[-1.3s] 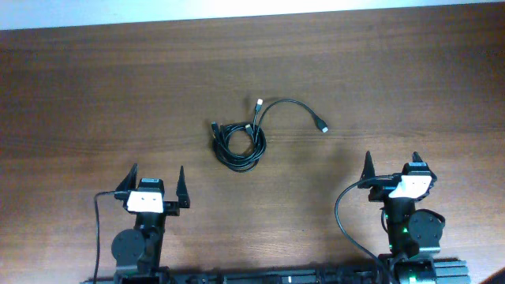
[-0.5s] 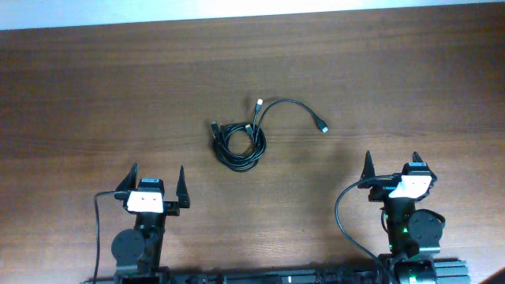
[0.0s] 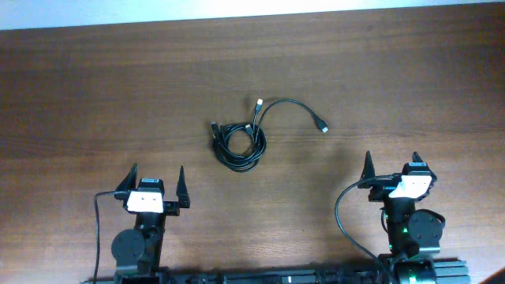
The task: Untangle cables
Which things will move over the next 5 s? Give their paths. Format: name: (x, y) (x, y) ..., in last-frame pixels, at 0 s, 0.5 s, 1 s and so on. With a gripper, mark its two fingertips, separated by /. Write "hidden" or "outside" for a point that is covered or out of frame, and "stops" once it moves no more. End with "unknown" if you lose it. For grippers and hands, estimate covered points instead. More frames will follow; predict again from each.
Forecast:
robot's left gripper: (138, 165)/(181, 167) (138, 165)/(181, 167) (129, 154)/(174, 155) (141, 141)/(183, 142) (184, 132)/(218, 138) (208, 136)/(241, 146) (208, 140)/(240, 150) (218, 142)/(232, 146) stops
robot's right gripper: (369, 153)/(411, 153) (369, 153)/(411, 153) (369, 153)/(412, 153) (369, 153)/(412, 153) (369, 153)/(412, 153) (369, 153)/(412, 153) (369, 153)/(412, 153) (369, 153)/(412, 153) (369, 153)/(412, 153) (369, 153)/(412, 153) (360, 159)/(402, 156)

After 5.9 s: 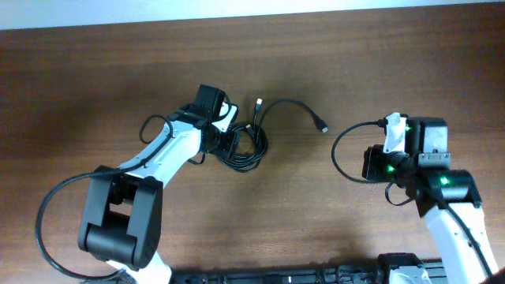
black cable with large plug: (250, 140) (250, 140) (251, 140) (252, 142) (254, 145) (254, 145) (255, 147) (266, 127) (278, 112) (287, 112) (291, 113)
black cable with small plugs: (241, 144) (241, 144) (242, 144) (244, 146) (245, 148) (246, 148) (248, 151) (258, 134) (271, 120) (282, 119) (287, 119)
robot's left gripper: (214, 142)/(235, 148) (214, 142)/(235, 148) (214, 144)/(238, 152) (227, 144)/(229, 145) (225, 125)/(247, 130) (246, 134)/(265, 148) (254, 158)/(264, 168) (271, 132)/(271, 132) (282, 110)/(282, 110) (291, 109)/(291, 109) (295, 106)/(295, 106)
robot's right gripper: (366, 156)/(366, 156) (377, 158)/(378, 158) (371, 150)/(379, 152) (373, 145)/(373, 145) (316, 130)/(323, 130) (330, 135)/(339, 137) (345, 133)/(354, 136) (338, 128)/(347, 131) (308, 125)/(317, 126) (292, 120)/(301, 120) (289, 120)/(297, 122)

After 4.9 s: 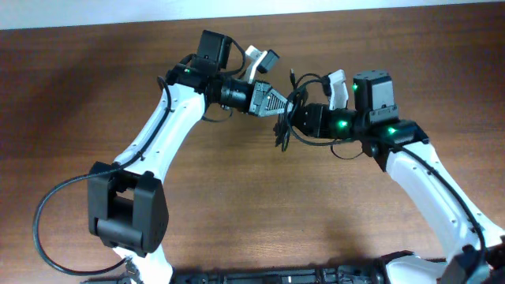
black cable with large plug: (290, 112) (288, 116) (260, 118) (239, 122) (241, 120) (241, 120) (237, 120) (227, 119) (228, 120) (241, 123) (254, 126)
black cable with small plugs: (286, 118) (285, 121) (254, 120) (245, 132) (245, 129) (245, 128) (241, 128) (233, 127) (234, 129) (248, 133) (262, 137)
robot's left gripper: (293, 106)/(293, 106) (284, 102)/(284, 102) (230, 98)/(230, 98) (245, 98)/(245, 98) (248, 97)/(248, 97) (248, 97)/(248, 97) (248, 97)/(248, 97) (224, 87)/(224, 87) (226, 85)/(226, 85) (214, 96)/(214, 96) (216, 102)/(216, 102)
robot's right gripper: (289, 118)/(299, 120) (292, 123)/(292, 123) (345, 132)/(346, 132) (299, 125)/(314, 128) (257, 143)/(275, 134) (248, 143)/(260, 123) (247, 132)/(248, 130) (247, 131)/(247, 130) (237, 135)/(239, 130) (295, 117)/(295, 117) (348, 132)/(349, 132)

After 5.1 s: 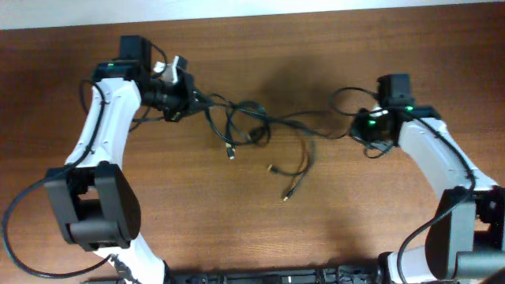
black cable with large plug: (256, 126) (248, 130) (241, 134) (248, 129) (256, 124) (253, 126) (244, 129) (242, 120) (241, 112) (243, 99) (249, 87)
black cable with small plugs: (264, 138) (254, 143) (245, 148) (251, 145) (258, 142) (260, 141) (259, 142) (258, 143) (257, 144) (258, 139) (261, 133)
robot's left gripper: (209, 103)/(209, 103) (209, 100)/(209, 100) (218, 99)/(218, 99) (217, 99)/(217, 99) (203, 106)/(203, 106) (204, 107)/(204, 107) (207, 98)/(207, 98) (221, 69)/(221, 69) (222, 72)/(222, 72) (208, 86)/(208, 86) (227, 55)/(227, 55)
robot's right gripper: (360, 135)/(363, 137) (332, 118)/(346, 124) (258, 157)/(269, 148) (239, 165)/(240, 164) (319, 129)/(319, 129) (336, 125)/(350, 134) (331, 113)/(343, 117) (293, 112)/(308, 112) (294, 109)/(311, 112) (294, 118)/(314, 120) (280, 115)/(294, 111)

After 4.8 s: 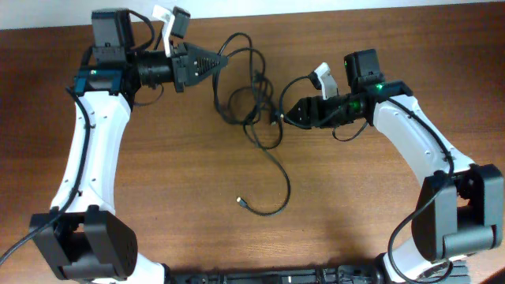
black cable with large plug: (246, 88) (255, 86) (258, 91) (226, 110) (206, 114) (202, 119) (202, 119) (205, 119) (219, 117) (232, 115) (233, 126)
black cable with small plugs: (260, 134) (266, 130) (274, 127) (259, 136) (251, 136) (252, 138) (252, 138) (254, 137) (260, 129) (266, 121) (263, 126)
robot's left gripper: (225, 59)/(225, 59) (244, 61)/(244, 61) (229, 61)/(229, 61) (167, 86)/(167, 86) (129, 84)/(162, 78) (185, 118)/(213, 120) (219, 135)/(243, 151) (222, 146)/(239, 159) (229, 154)/(229, 154) (245, 120)/(245, 120) (222, 118)/(222, 118)
robot's right gripper: (285, 119)/(302, 118) (270, 103)/(284, 95) (329, 86)/(352, 97) (325, 100)/(348, 109) (323, 105)/(347, 113) (323, 107)/(347, 115) (323, 107)/(347, 115) (323, 107)/(347, 115) (323, 108)/(347, 115) (288, 119)/(314, 118) (290, 118)/(316, 115)

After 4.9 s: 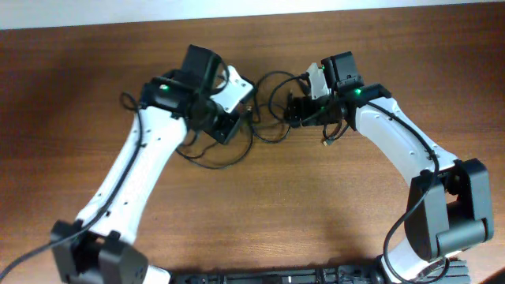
black cable with large plug: (234, 126) (232, 126) (231, 126) (231, 126) (231, 126) (230, 125) (224, 120) (222, 118) stops
black cable with small plugs: (264, 126) (262, 126) (262, 125) (262, 125) (264, 125) (264, 124) (268, 120) stops
robot's left gripper: (238, 126)/(238, 126) (153, 91)/(177, 95) (200, 115)/(222, 122) (234, 138)/(254, 142) (254, 145)/(275, 137) (249, 138)/(263, 134) (246, 105)/(268, 111) (259, 121)/(281, 145) (276, 137)/(290, 157) (268, 137)/(282, 157) (273, 142)/(273, 142)
robot's right gripper: (286, 116)/(311, 113) (294, 119)/(322, 117) (294, 120)/(322, 117) (316, 119)/(342, 121) (347, 119)/(373, 129) stops

